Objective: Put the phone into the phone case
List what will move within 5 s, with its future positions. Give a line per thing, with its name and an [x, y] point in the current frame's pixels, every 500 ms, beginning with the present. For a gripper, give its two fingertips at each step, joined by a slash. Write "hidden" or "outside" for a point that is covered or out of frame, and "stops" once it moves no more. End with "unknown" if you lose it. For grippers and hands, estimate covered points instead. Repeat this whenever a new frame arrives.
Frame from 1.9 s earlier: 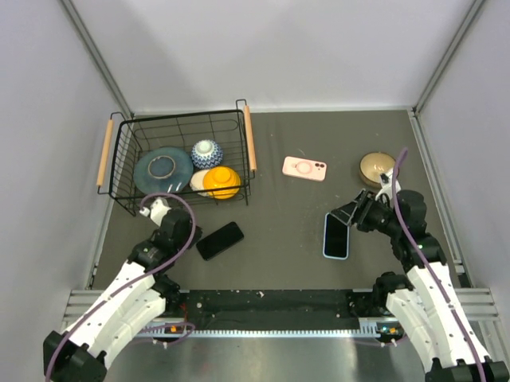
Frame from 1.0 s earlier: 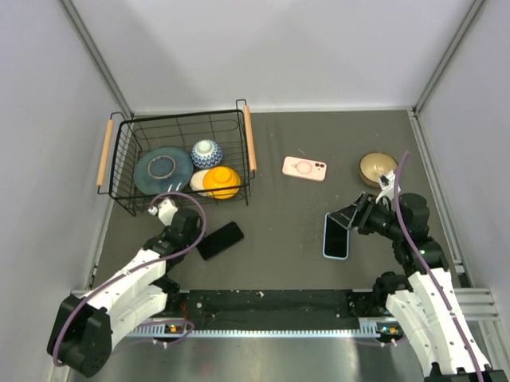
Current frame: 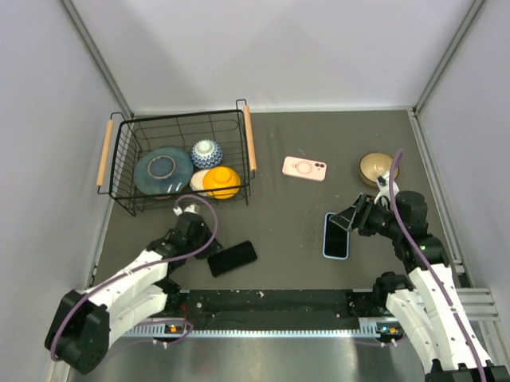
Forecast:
black phone: [232, 259] [233, 261] [233, 261] [233, 263] [234, 262] [240, 261] [270, 255] [289, 254] stops
robot's left gripper: [220, 248]/[222, 247] [230, 233]/[250, 248] [238, 232]/[242, 259] [232, 245]/[235, 271] [234, 245]/[239, 271] [243, 249]/[247, 270] [270, 241]/[283, 257] [282, 244]/[301, 253] [279, 240]/[303, 247] [273, 212]/[300, 221] [228, 203]/[253, 219]
robot's right gripper: [331, 218]/[341, 220] [332, 218]/[342, 219] [332, 220]/[342, 221] [334, 219]/[344, 219] [334, 218]/[346, 219] [334, 218]/[346, 219] [336, 216]/[347, 217] [339, 215]/[351, 216] [343, 211]/[355, 214] [349, 196]/[359, 201] [329, 161]/[336, 163]

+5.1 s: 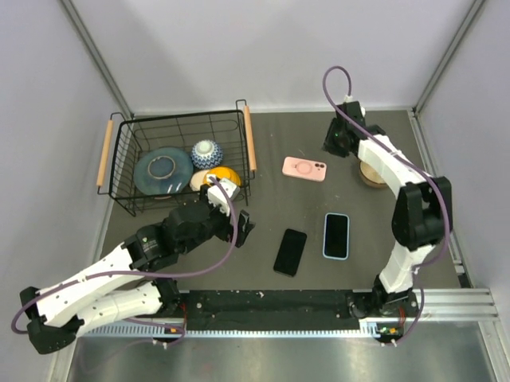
pink phone case: [304, 169] [304, 169] [304, 169] [304, 169] [306, 168] [313, 169] [323, 195] [324, 211] [322, 212] [320, 212] [320, 208]
robot's left gripper: [228, 205]/[253, 223] [219, 204]/[244, 222] [214, 201]/[240, 219] [213, 201]/[239, 219] [212, 200]/[238, 218] [204, 191]/[233, 205] [228, 184]/[252, 202] [248, 188]/[267, 207] [233, 194]/[253, 214] [220, 195]/[242, 216] [217, 194]/[239, 215]
robot's right gripper: [323, 150]/[330, 152] [319, 156]/[324, 157] [316, 164]/[320, 165] [318, 165]/[320, 165] [320, 166]/[320, 166] [328, 149]/[328, 149] [316, 182]/[316, 182] [326, 184]/[336, 182] [319, 210]/[337, 199] [316, 221]/[329, 205] [325, 216]/[328, 211]

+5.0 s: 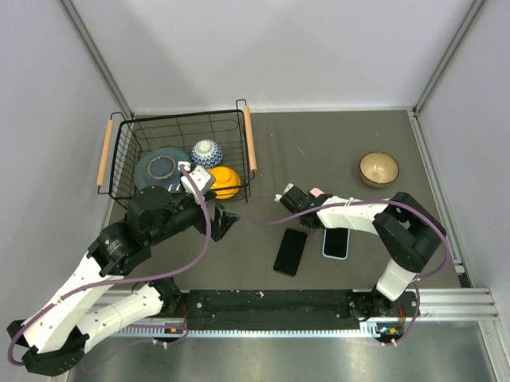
pink phone case: [320, 208] [320, 206] [290, 224] [258, 247] [241, 241] [240, 238] [237, 233] stops
robot's left gripper: [217, 194]/[239, 215] [204, 189]/[228, 210] [213, 202]/[231, 224] [149, 186]/[179, 193] [151, 183]/[181, 190] [157, 182]/[188, 189] [166, 187]/[196, 195] [193, 201]/[217, 213] [203, 209]/[226, 220] stops
robot's right gripper: [325, 216]/[328, 211] [321, 196]/[321, 196] [297, 226]/[297, 226] [267, 244]/[267, 244] [249, 237]/[246, 232] [250, 235]/[240, 220] [253, 235]/[252, 214] [271, 226]/[294, 222] [278, 229]/[304, 238] [287, 238]/[313, 248] [281, 239]/[306, 249]

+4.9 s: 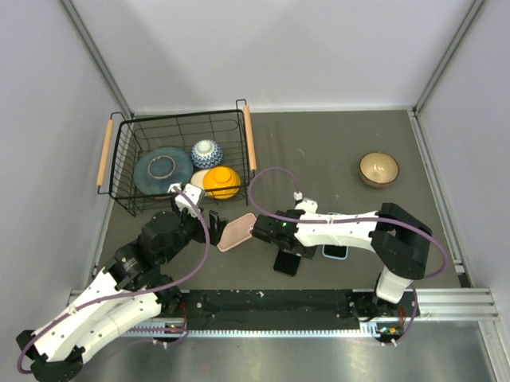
black phone: [290, 252] [290, 252] [292, 252] [300, 252] [306, 254] [308, 255] [308, 253] [305, 251] [285, 251] [274, 247] [272, 245]
pink phone case: [237, 232] [238, 232] [238, 232] [238, 232] [237, 232] [241, 236] [256, 248] [263, 251] [262, 250] [263, 251] [267, 254]
robot's left gripper: [203, 209]/[227, 220] [207, 210]/[230, 221] [211, 213]/[234, 224] [232, 233]/[248, 245] [241, 233]/[252, 244] [247, 239]/[251, 244] [269, 247]/[269, 247] [270, 235]/[282, 236] [240, 228]/[240, 228] [245, 250]/[245, 250] [256, 254]/[256, 254]
robot's right gripper: [281, 239]/[307, 249] [280, 242]/[306, 252] [284, 246]/[303, 253] [295, 247]/[312, 251] [298, 248]/[315, 250] [301, 249]/[318, 251] [300, 247]/[317, 248] [301, 246]/[317, 248] [278, 245]/[293, 248] [268, 241]/[283, 245] [268, 240]/[283, 244]

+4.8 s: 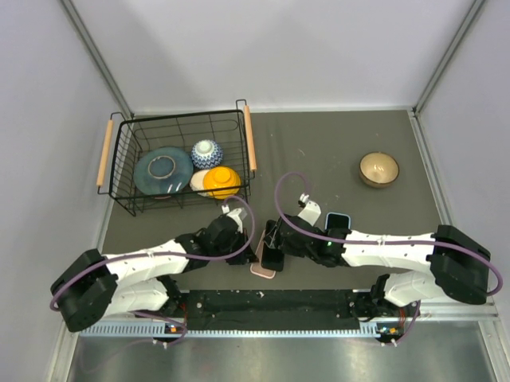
black phone: [275, 246] [267, 244] [265, 249] [268, 252] [269, 253] [269, 253] [270, 254] [272, 254] [277, 255] [280, 252] [281, 251]
pink phone case: [267, 254] [268, 254] [269, 255] [269, 255] [271, 255] [271, 255] [271, 255] [273, 255] [278, 255] [281, 252] [281, 251]
robot's left gripper: [257, 259]/[257, 259] [237, 235]/[237, 235] [230, 231]/[230, 231] [231, 238]/[234, 238] [229, 240]/[237, 239] [233, 236]/[241, 236] [253, 243]/[257, 243] [262, 245]/[263, 245] [266, 246]/[268, 246] [269, 248]/[270, 248] [271, 248]/[271, 248]
robot's right gripper: [268, 239]/[283, 244] [261, 238]/[277, 243] [259, 244]/[275, 249] [263, 246]/[279, 252] [261, 243]/[283, 251] [270, 236]/[293, 243] [279, 246]/[298, 250] [271, 247]/[288, 249] [279, 245]/[296, 249] [276, 238]/[290, 239] [278, 239]/[291, 240]

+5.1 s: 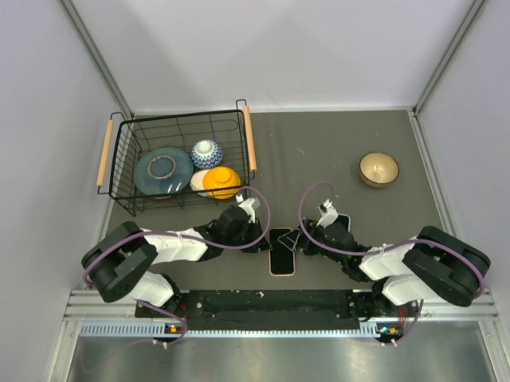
black phone: [281, 251] [281, 251] [279, 254] [279, 255] [280, 257] [281, 258] [280, 259] [280, 256] [278, 246] [281, 237] [282, 241]
pink phone case: [281, 251] [281, 251] [279, 254] [279, 255] [280, 257] [281, 258] [280, 259] [280, 256] [278, 246] [281, 237] [282, 241]
robot's left gripper: [271, 248]/[271, 248] [270, 248]/[270, 248] [264, 250]/[272, 250] [254, 229]/[263, 235] [258, 233]/[260, 244] [261, 234]/[263, 245] [266, 242]/[266, 243] [265, 238]/[267, 242] [274, 253]/[276, 257] [277, 257]/[277, 257] [276, 249]/[278, 252]
robot's right gripper: [279, 238]/[291, 240] [276, 241]/[284, 244] [278, 249]/[279, 249] [276, 250]/[276, 249] [278, 254]/[278, 254] [280, 254]/[280, 254] [278, 256]/[277, 255] [277, 249]/[277, 249] [277, 238]/[277, 238] [281, 228]/[281, 228] [281, 236]/[281, 236]

